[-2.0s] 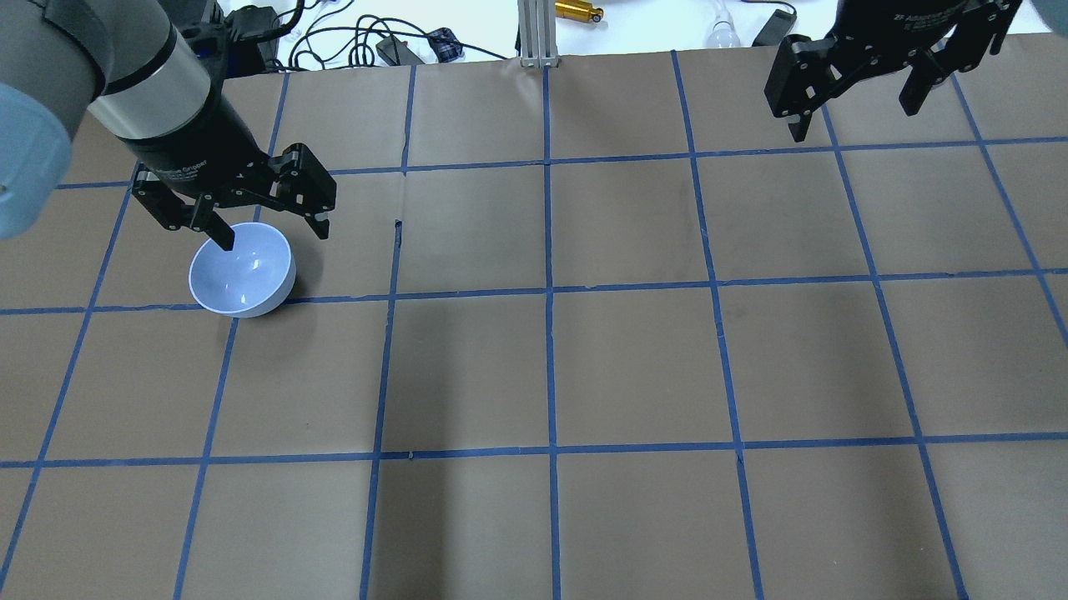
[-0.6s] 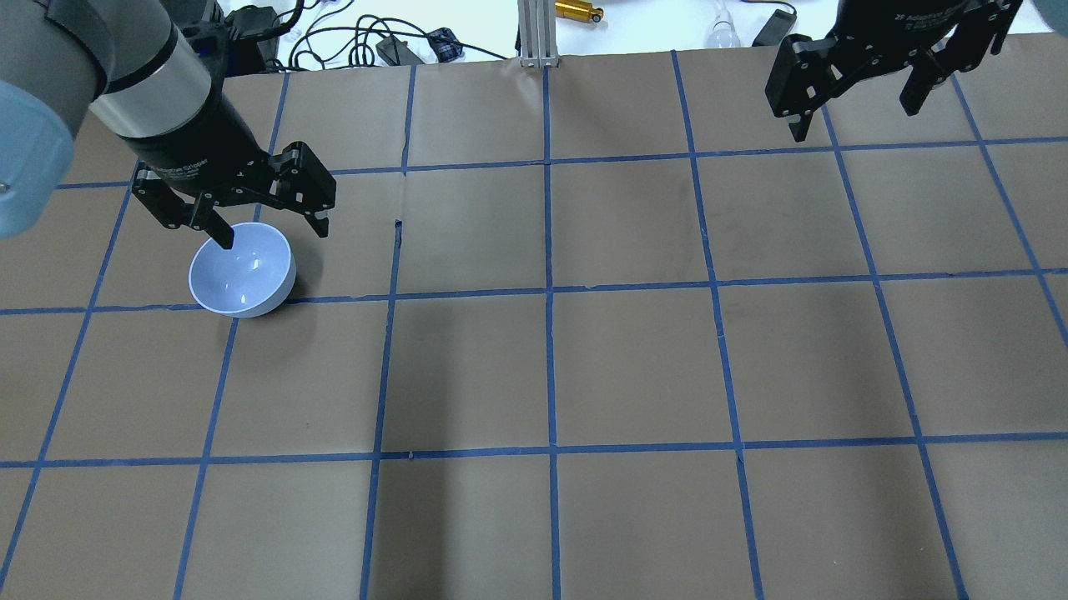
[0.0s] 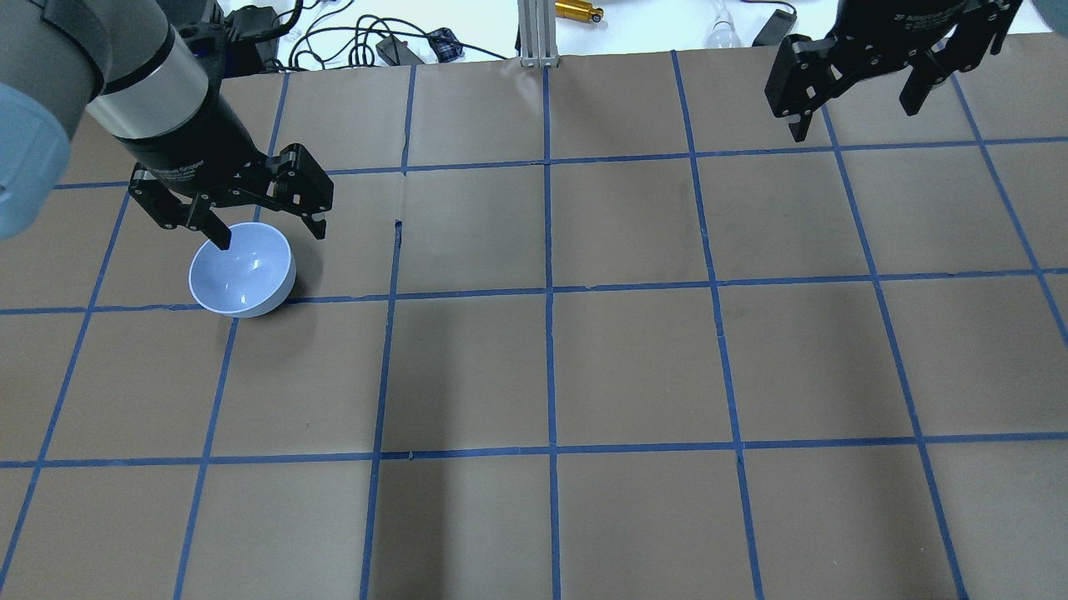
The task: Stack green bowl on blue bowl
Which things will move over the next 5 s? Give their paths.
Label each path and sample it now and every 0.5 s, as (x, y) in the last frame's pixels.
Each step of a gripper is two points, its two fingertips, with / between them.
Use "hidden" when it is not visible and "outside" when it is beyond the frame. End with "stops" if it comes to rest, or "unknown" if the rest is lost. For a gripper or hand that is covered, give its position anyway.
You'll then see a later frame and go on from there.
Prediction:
robot's left gripper: (232, 243)/(319, 233) (211, 241)/(299, 236) (121, 233)/(202, 239) (9, 249)/(74, 271) outside outside outside outside outside outside outside

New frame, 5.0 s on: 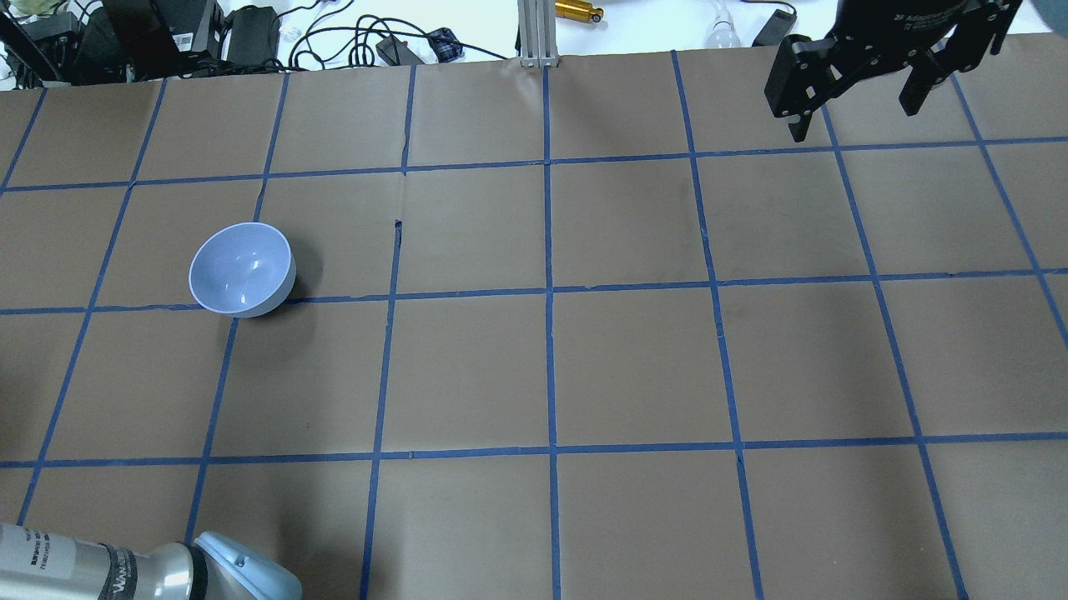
green bowl: hidden hidden hidden hidden hidden hidden hidden hidden (13, 226) (103, 181) (156, 204)
robot's left gripper: outside outside outside outside outside outside outside outside outside (121, 229)/(122, 232) (209, 250)/(211, 252)

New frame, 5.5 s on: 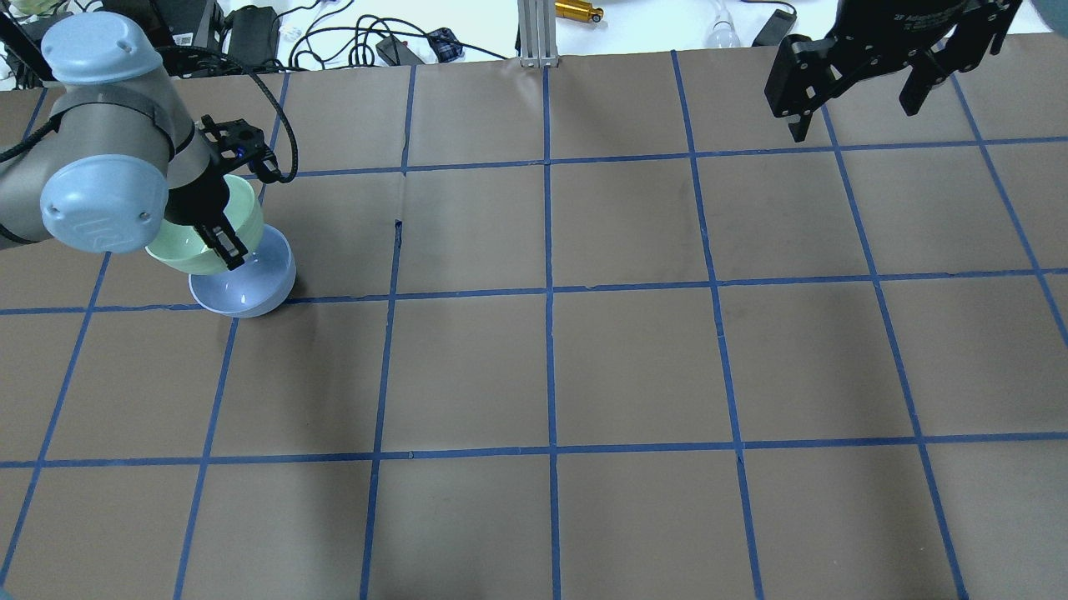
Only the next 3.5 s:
green bowl: (205, 225) (219, 244) (232, 262) stops
robot's left gripper: (234, 267)/(236, 269) (241, 291)/(242, 293) (244, 292)/(250, 299) (236, 268)/(266, 303) (229, 220)/(282, 252) (247, 198)/(325, 205) (268, 211)/(351, 203) (247, 216)/(332, 210)

